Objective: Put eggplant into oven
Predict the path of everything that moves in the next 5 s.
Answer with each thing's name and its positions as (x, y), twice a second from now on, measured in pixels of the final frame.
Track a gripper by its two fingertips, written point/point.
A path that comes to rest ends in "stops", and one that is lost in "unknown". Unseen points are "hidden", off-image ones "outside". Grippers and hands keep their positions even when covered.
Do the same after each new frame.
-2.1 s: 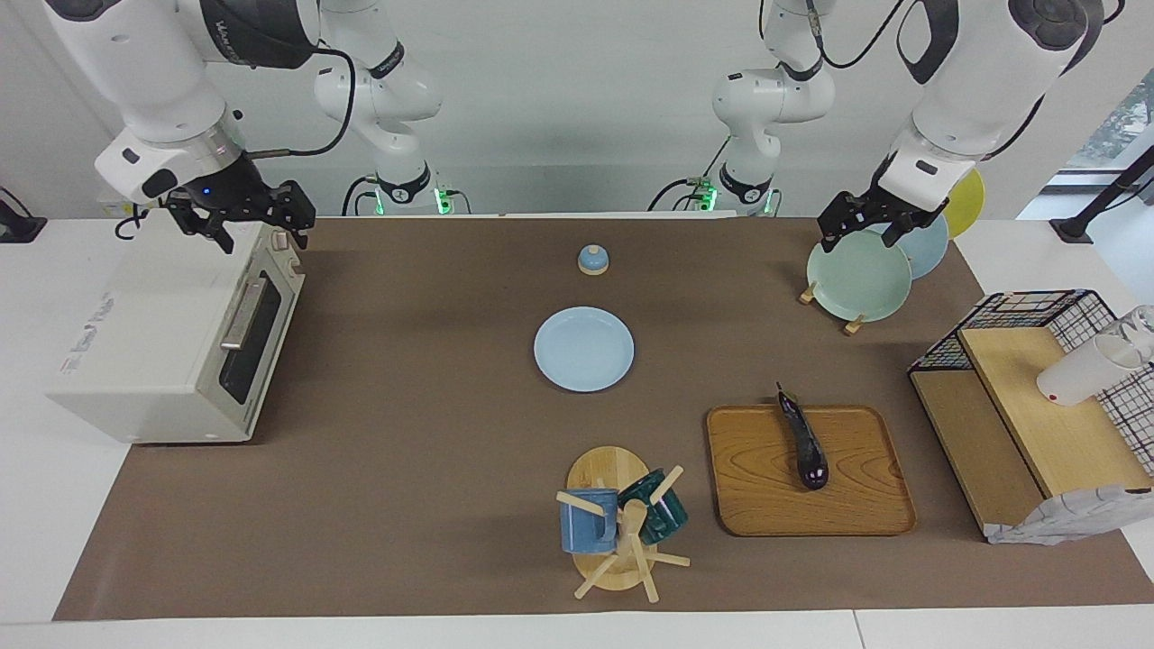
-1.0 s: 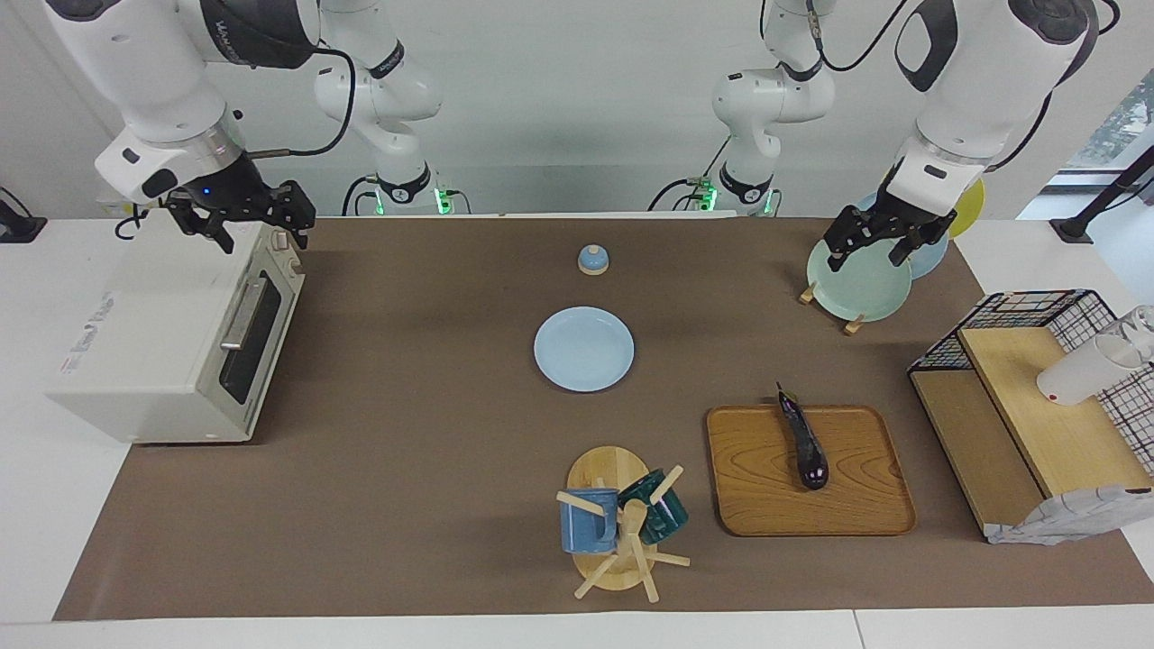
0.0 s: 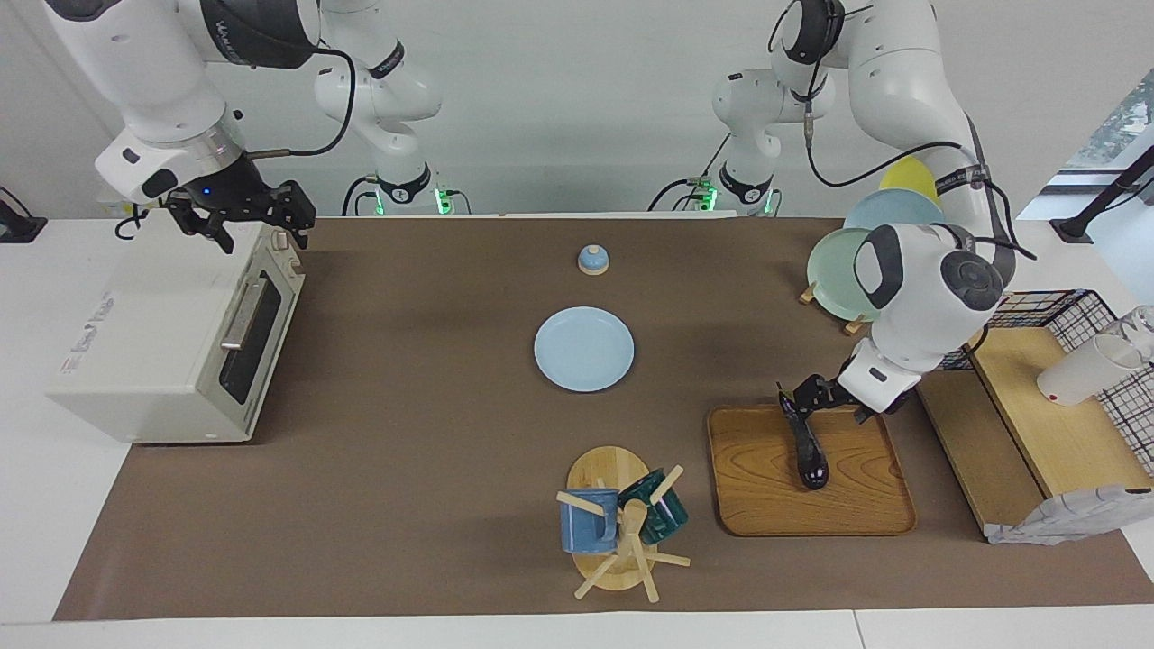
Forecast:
dark purple eggplant: (802, 442) (802, 442) (802, 442) (799, 442) (783, 387) (736, 354) (616, 315) (588, 320) (584, 330) (596, 328) (587, 330)
robot's left gripper: (806, 415)/(857, 417) (784, 448)/(835, 453) (782, 452)/(831, 456) (795, 454)/(819, 456) (783, 406)/(807, 406) (692, 351)/(716, 351) (600, 328)/(622, 329) (573, 341)/(594, 343) (570, 344)/(601, 346) (621, 339)/(671, 337) (754, 327)/(808, 323)
robot's right gripper: (231, 248)/(299, 244) (231, 248)/(299, 244) (231, 248)/(299, 244) (231, 248)/(299, 244) (231, 248)/(299, 244) (231, 247)/(299, 244) (257, 260)/(280, 259) (244, 274)/(245, 274) (243, 284)/(243, 284) (242, 292)/(242, 292) (245, 299)/(245, 299)

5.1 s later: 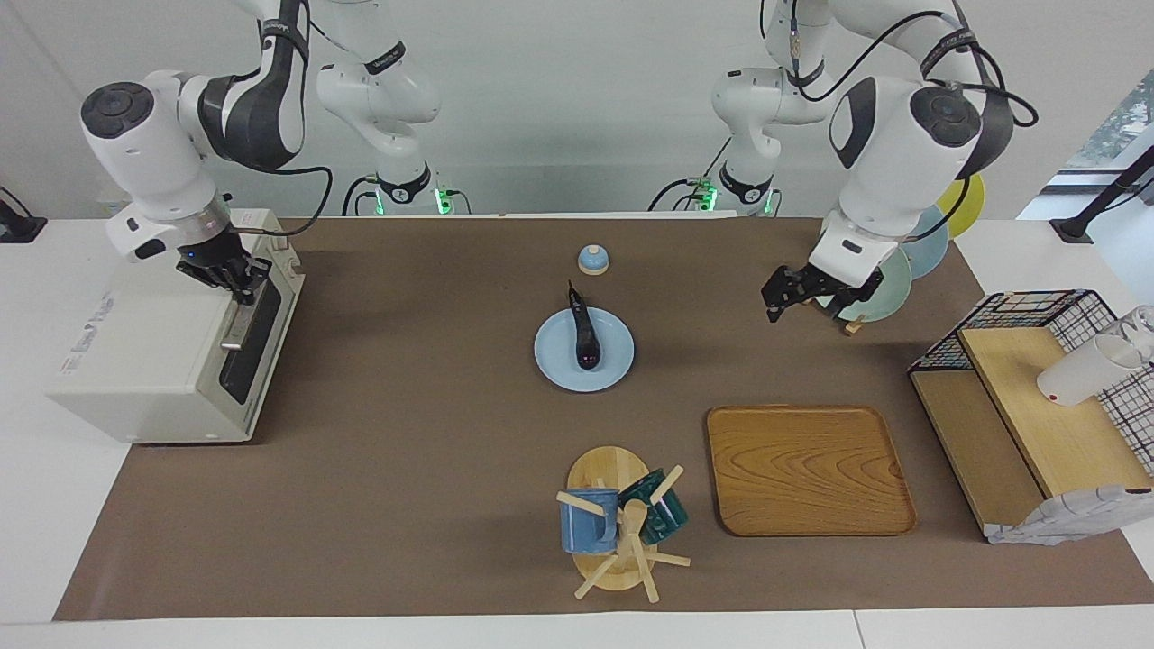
oven door with glass window: (256, 335) (261, 339) (274, 348) (290, 357) (303, 362) (312, 366) stops
robot's left gripper: (777, 317)/(830, 312) (801, 270)/(856, 263) (800, 268)/(855, 262) (805, 251)/(862, 245) (810, 255)/(866, 249) (808, 255)/(865, 249) (813, 255)/(870, 249) stops
robot's right gripper: (245, 299)/(246, 299) (253, 301)/(253, 302) (315, 327)/(316, 327) (341, 356)/(342, 356) (362, 379)/(363, 379) (367, 386)/(367, 386) (418, 376)/(424, 376) (509, 347)/(535, 346) (614, 335)/(638, 334) stops

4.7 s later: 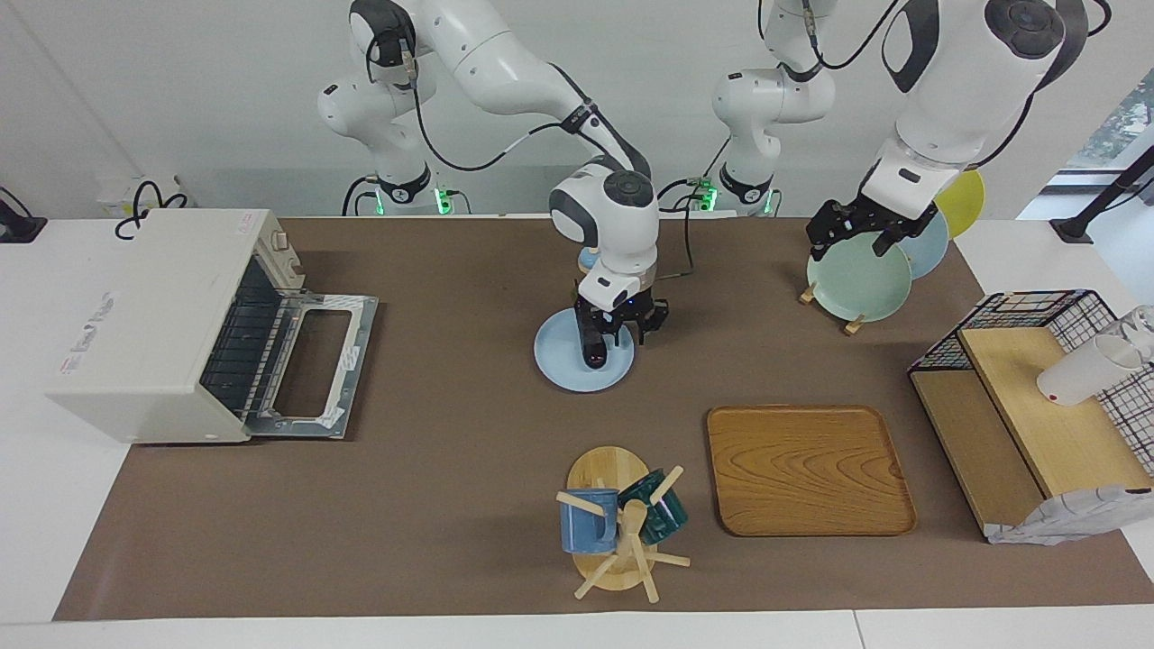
dark purple eggplant: (590, 330) (590, 330) (589, 330) (579, 330) (519, 329) (379, 335) (280, 335) (229, 353) stops
light blue plate: (584, 348) (584, 348) (584, 348) (575, 347) (525, 344) (391, 343) (295, 338) (247, 351) stops
robot's right gripper: (616, 345)/(638, 344) (617, 342)/(638, 341) (618, 342)/(632, 341) (621, 344)/(625, 343) (582, 339)/(583, 339) (442, 333)/(444, 333) (344, 322)/(346, 322) (297, 337)/(299, 337) (298, 335)/(302, 334) (296, 329)/(310, 327) (354, 359)/(355, 359)

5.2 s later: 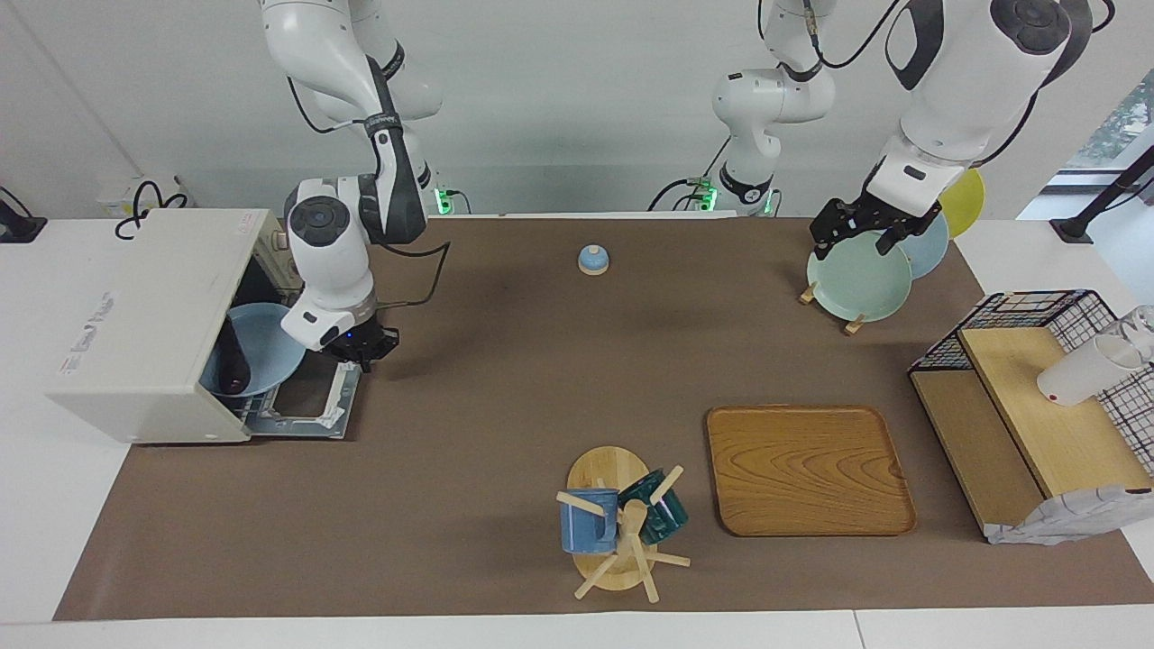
light blue plate: (252, 350) (252, 350) (252, 350) (238, 346) (221, 343) (210, 343) stops
oven door with glass window: (312, 366) (312, 366) (312, 366) (296, 359) (274, 347) (257, 336) stops
robot's right gripper: (363, 368)/(364, 368) (373, 373)/(374, 373) (369, 373)/(370, 373) (360, 365)/(361, 365) (297, 334)/(298, 334) (259, 311)/(259, 311) (253, 266)/(256, 266) (235, 269)/(283, 263) (225, 262)/(293, 255) (220, 242)/(288, 235) (216, 240)/(284, 234)

